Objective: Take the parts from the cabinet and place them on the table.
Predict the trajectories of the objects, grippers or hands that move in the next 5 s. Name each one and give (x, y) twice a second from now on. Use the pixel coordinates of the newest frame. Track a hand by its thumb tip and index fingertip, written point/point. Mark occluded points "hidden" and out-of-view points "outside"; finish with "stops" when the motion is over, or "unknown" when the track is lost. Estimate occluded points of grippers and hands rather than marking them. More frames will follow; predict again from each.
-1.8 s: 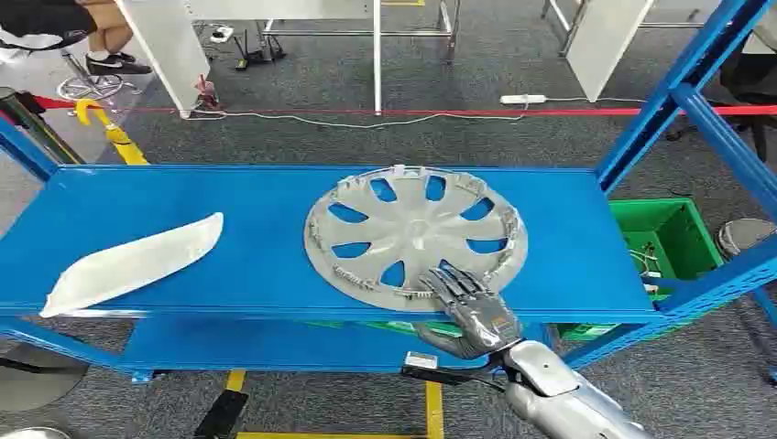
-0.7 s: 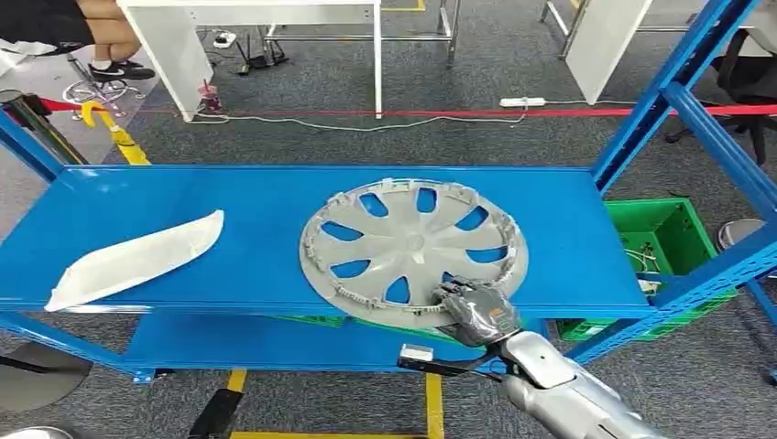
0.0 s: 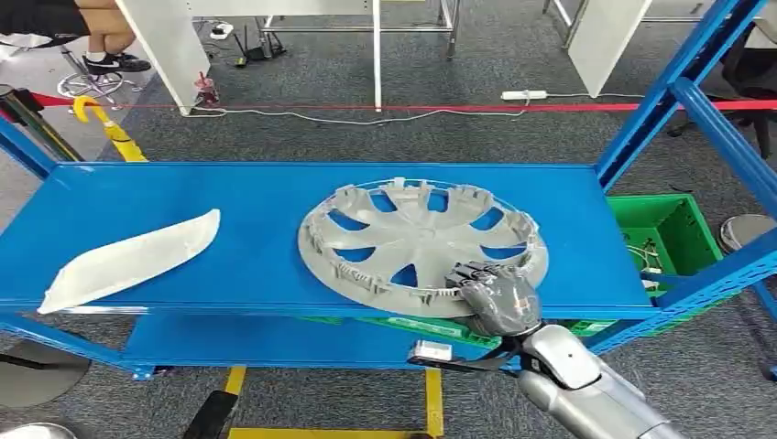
grey plastic hubcap: (422, 249) (413, 230) (406, 225) (403, 222) (406, 223) (412, 220) (423, 219) (424, 220) (424, 222) stops
right robot hand: (452, 315)/(447, 280) (454, 305)/(442, 269) (451, 303)/(438, 266) (449, 302)/(435, 265) (453, 304)/(439, 266) (460, 303)/(444, 268) (466, 304)/(450, 268) stops

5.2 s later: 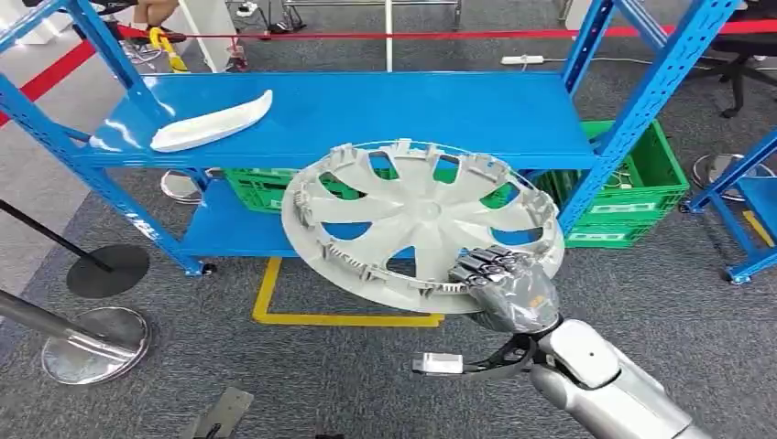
grey plastic hubcap: (422, 227) (415, 230) (408, 233) (402, 234) (397, 235) (406, 228) (395, 234) stops
right robot hand: (463, 309)/(449, 274) (457, 310)/(442, 277) (452, 312)/(435, 279) (447, 309)/(429, 277) (442, 306)/(423, 276) (444, 301)/(425, 272) (440, 306)/(421, 276) stops

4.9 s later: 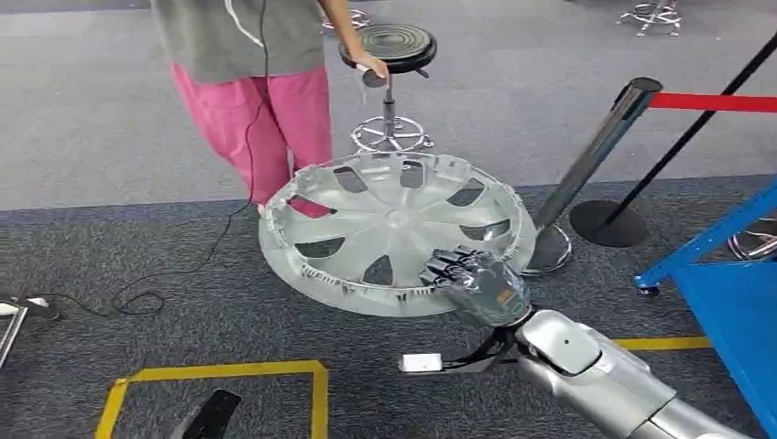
grey plastic hubcap: (397, 234) (408, 241) (428, 245) (461, 240) (496, 230) (522, 239) (533, 241) (537, 243) (540, 245) (549, 241) (560, 237)
right robot hand: (441, 306)/(421, 275) (448, 314)/(427, 286) (467, 316)/(447, 288) (495, 312)/(475, 283) (527, 308)/(507, 276) (554, 316)/(535, 286) (563, 318)/(543, 290) (566, 320)/(546, 292) (569, 323)/(549, 294) (579, 321)/(560, 291) (592, 317)/(572, 285)

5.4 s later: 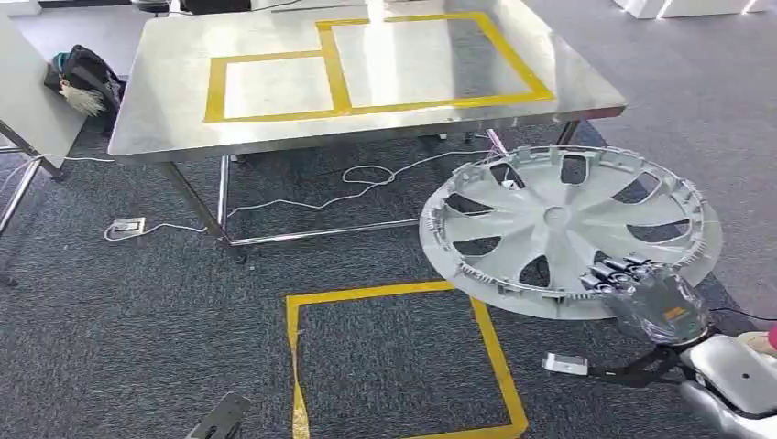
grey plastic hubcap: (569, 233) (559, 239) (552, 247) (551, 258) (547, 273) (545, 270) (543, 262) (541, 260) (544, 257) (546, 258) (537, 261)
right robot hand: (602, 314)/(582, 281) (604, 317)/(584, 285) (605, 323)/(585, 291) (604, 332)/(584, 300) (595, 343)/(576, 312) (588, 340)/(568, 309) (586, 332)/(567, 300) (584, 329)/(565, 297) (588, 329)/(569, 297) (589, 331)/(570, 298) (579, 332)/(561, 290)

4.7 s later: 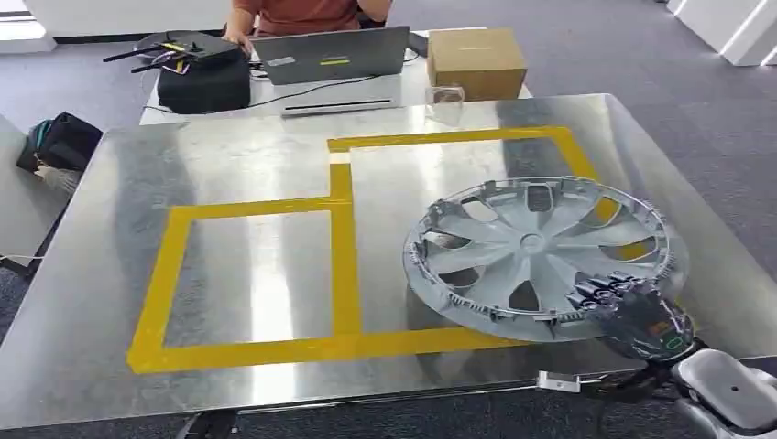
grey plastic hubcap: (545, 260) (531, 263) (518, 266) (513, 264) (513, 262) (503, 257) (501, 261) (507, 273) (494, 267) (480, 237) (497, 210)
right robot hand: (588, 331)/(568, 298) (574, 333)/(557, 284) (560, 335)/(545, 269) (551, 332)/(538, 260) (549, 330)/(537, 257) (544, 324)/(536, 260) (538, 319)/(533, 261) (535, 316)/(530, 256) (528, 324)/(523, 264) (521, 331)/(514, 273) (523, 338)/(516, 280)

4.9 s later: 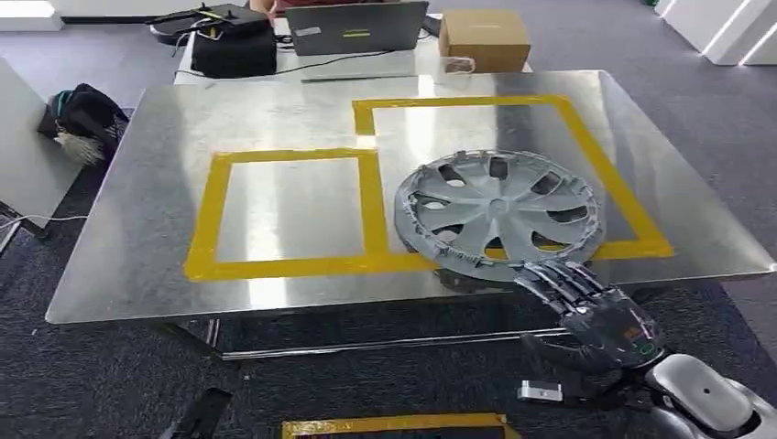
grey plastic hubcap: (500, 216) (483, 188) (507, 163) (497, 135) (502, 114) (489, 94) (489, 85) (503, 85) (549, 85) (658, 110) (747, 132)
right robot hand: (522, 337)/(515, 279) (527, 341)/(522, 284) (533, 345)/(529, 287) (538, 344)/(534, 285) (541, 345)/(537, 287) (541, 346)/(539, 288) (541, 347)/(538, 289) (543, 344)/(539, 286) (541, 341)/(535, 284) (541, 341)/(537, 285) (579, 330)/(588, 275)

